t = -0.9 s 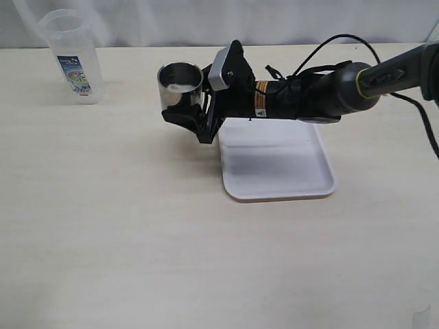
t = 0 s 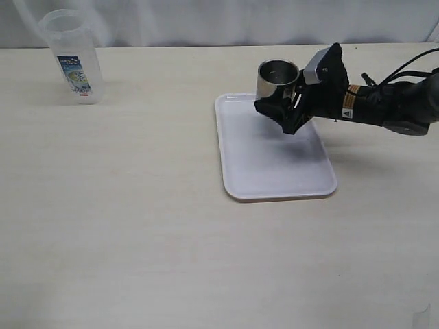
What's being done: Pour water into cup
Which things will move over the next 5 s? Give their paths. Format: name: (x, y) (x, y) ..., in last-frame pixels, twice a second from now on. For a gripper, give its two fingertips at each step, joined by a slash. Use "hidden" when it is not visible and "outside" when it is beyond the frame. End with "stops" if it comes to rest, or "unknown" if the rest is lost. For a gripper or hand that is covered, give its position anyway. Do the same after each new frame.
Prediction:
stainless steel cup: (276, 86) (272, 113) stops
robot's right gripper: (259, 101)/(279, 77) (258, 127)/(276, 104) (257, 127)/(276, 104) (253, 122)/(280, 89) (262, 36)/(281, 19) outside outside outside outside outside outside

